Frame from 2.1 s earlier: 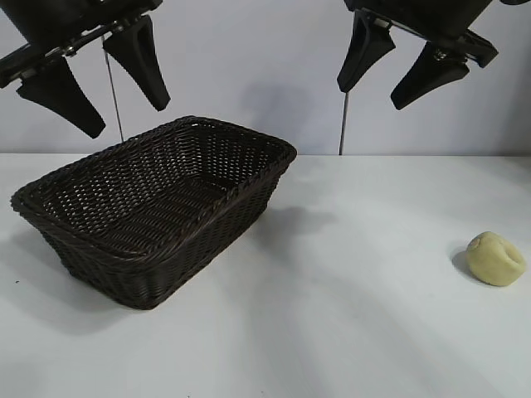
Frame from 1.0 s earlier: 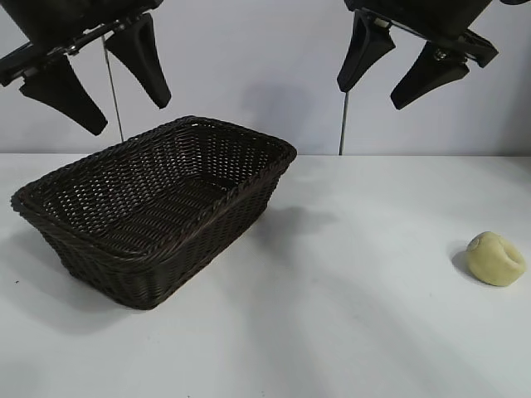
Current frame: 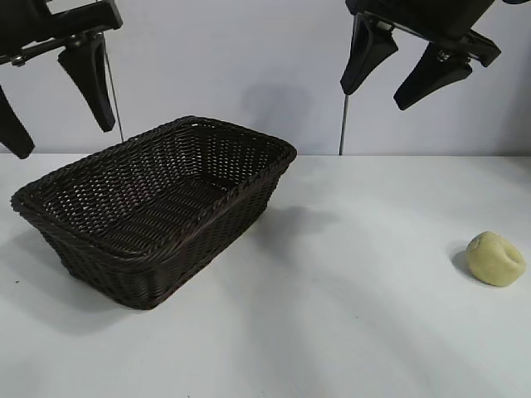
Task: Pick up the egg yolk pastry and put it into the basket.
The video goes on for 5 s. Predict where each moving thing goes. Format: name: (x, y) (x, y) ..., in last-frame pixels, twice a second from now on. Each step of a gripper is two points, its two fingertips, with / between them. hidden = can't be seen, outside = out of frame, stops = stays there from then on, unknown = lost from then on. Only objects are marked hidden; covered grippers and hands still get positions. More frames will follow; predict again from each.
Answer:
dark brown wicker basket: (154, 211) (154, 211) (154, 211) (154, 211) (154, 211) (154, 211) (161, 211) (176, 208) (176, 188) (173, 172) (195, 191)
robot's left gripper: (47, 163)/(104, 146) (15, 237)/(77, 210) (43, 226)/(93, 192) (27, 241)/(81, 209) (29, 238)/(82, 206) (39, 266)/(90, 235) (53, 294)/(100, 263) (71, 286)/(81, 280) (52, 255)/(62, 249) (52, 209)/(61, 204) (65, 217)/(74, 214)

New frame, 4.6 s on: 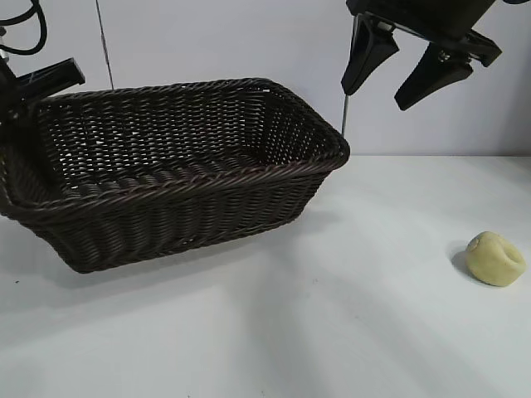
dark brown wicker basket: (171, 172) (201, 195) (219, 222) (216, 241) stops
robot's left gripper: (46, 205)/(56, 200) (74, 214)/(83, 211) (124, 226)/(132, 224) (117, 243)/(132, 240) (108, 240)/(141, 233) (78, 196)/(114, 191) (65, 136)/(104, 127) (114, 131)/(151, 111) (117, 144)/(153, 124) stops
robot's right gripper: (351, 103)/(387, 114) (351, 103)/(387, 114) (351, 103)/(387, 114) (351, 103)/(387, 114) (351, 103)/(387, 114) (351, 103)/(387, 114) (351, 103)/(387, 114) (351, 103)/(387, 114) (351, 103)/(387, 114) (351, 103)/(387, 115) (402, 116)/(440, 126)

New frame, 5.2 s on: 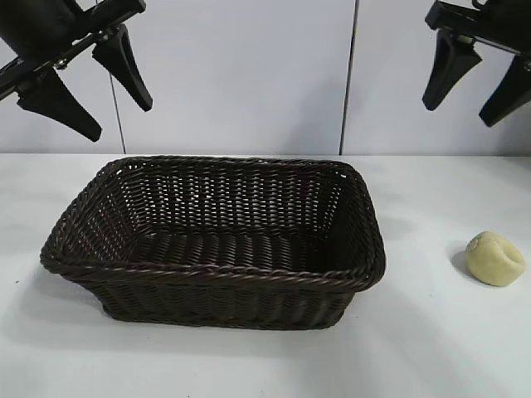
yellow egg yolk pastry: (495, 260) (495, 260) (495, 260) (496, 260) (497, 257) (485, 195) (446, 153) (408, 111) (295, 124) (259, 196) (254, 214)
robot's right gripper: (434, 119)/(473, 131) (453, 175)/(495, 183) (469, 243)/(512, 249) (475, 273)/(518, 278) (494, 281)/(499, 281) (488, 200)/(492, 200) (483, 128)/(487, 129) (401, 123)/(405, 125) (283, 137)/(287, 138) (246, 212)/(250, 212) (245, 232)/(250, 232)

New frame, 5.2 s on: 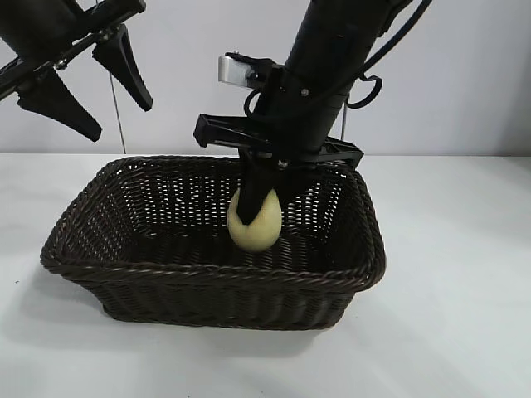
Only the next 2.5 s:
yellow egg yolk pastry: (254, 216) (240, 262) stops
robot's right gripper: (240, 231)/(254, 232) (226, 224)/(261, 227) (236, 168)/(272, 174) (318, 127)/(352, 137) (343, 126)/(376, 135) (343, 126)/(376, 135)

